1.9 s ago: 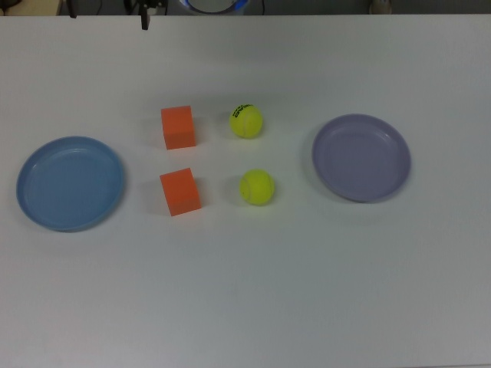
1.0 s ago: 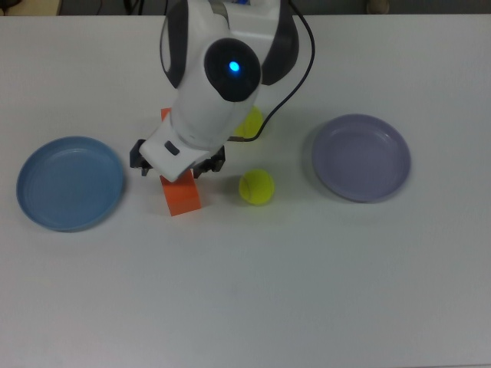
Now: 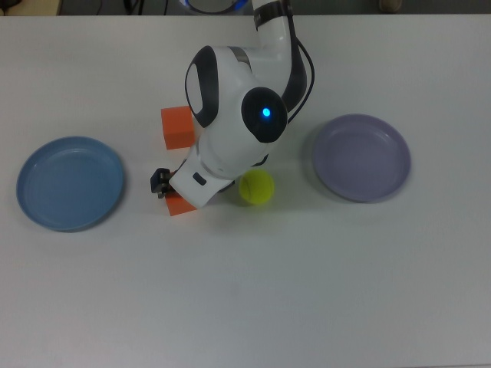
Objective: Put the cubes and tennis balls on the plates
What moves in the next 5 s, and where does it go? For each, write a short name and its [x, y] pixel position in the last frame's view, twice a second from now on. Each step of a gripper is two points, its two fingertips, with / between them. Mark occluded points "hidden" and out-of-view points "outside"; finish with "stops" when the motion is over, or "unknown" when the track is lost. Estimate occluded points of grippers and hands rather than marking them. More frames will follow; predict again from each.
orange cube: [180, 192] [175, 196] [61, 165] [61, 170] [66, 179] [68, 183] stops
gripper: [163, 195]/[198, 195] [157, 196]/[188, 198] [43, 161]/[78, 171] [40, 166]/[75, 174] [43, 170]/[93, 181] [148, 190]/[198, 193] [234, 179]/[276, 176] [247, 168]/[285, 164] [241, 184]/[276, 179] [239, 199]/[265, 195] [249, 200]/[276, 197]

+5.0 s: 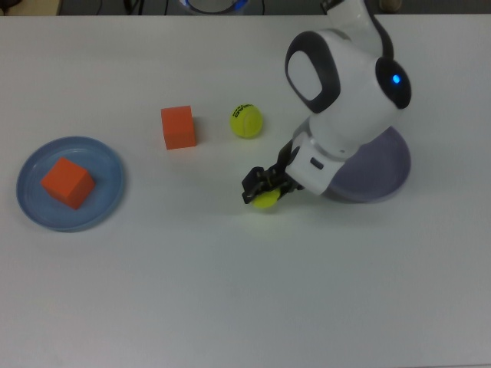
yellow tennis ball: [264, 191] [343, 169] [348, 167] [344, 159] [340, 154] [334, 151] stops
yellow tennis ball: [246, 121] [246, 121] [246, 121] [246, 121] [246, 121] [246, 121] [246, 122] [250, 127] [309, 155] [354, 153] [357, 134]
gripper: [249, 200]/[276, 197] [329, 182]/[353, 176] [346, 170]/[376, 163] [306, 146]/[340, 145] [233, 99]/[265, 93] [229, 105]/[259, 96] [232, 120]/[260, 110] [233, 123]/[253, 116] [291, 154]/[312, 147] [348, 154]/[367, 147] [350, 133]/[367, 129]

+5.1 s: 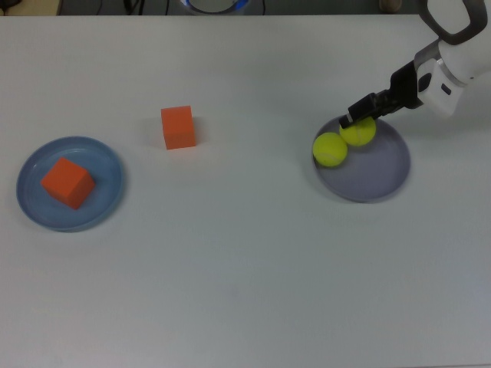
orange cube: [178, 127] [178, 127] [178, 127] [178, 127] [174, 129] [160, 134] [132, 147] [90, 170] [91, 171] [105, 177] [118, 178]
yellow tennis ball: [357, 129] [381, 133] [390, 143] stops
blue plate: [71, 184] [71, 184] [71, 184] [71, 184] [71, 184] [71, 184] [70, 184] [67, 184] [63, 182] [59, 179] [58, 178]
gripper: [344, 124]/[365, 120] [339, 107]/[369, 104] [235, 99]/[274, 100] [162, 111]/[202, 113] [149, 117]/[186, 117] [143, 125]/[172, 125] [110, 128]/[142, 132] [66, 153]/[99, 158] [68, 154]/[101, 158] [85, 160]/[117, 164] [97, 165]/[130, 169]

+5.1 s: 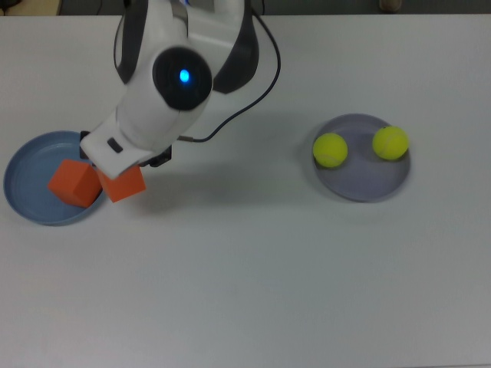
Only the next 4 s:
orange cube: [121, 178] [72, 158] [36, 151] [39, 158] stops
gripper: [98, 164]/[132, 168] [36, 133]/[74, 144] [17, 132]/[51, 142] [9, 137]/[56, 149] [3, 129]/[59, 147] [104, 105]/[165, 120] [151, 33]/[209, 45] [153, 14]/[210, 30] [165, 47]/[224, 59]

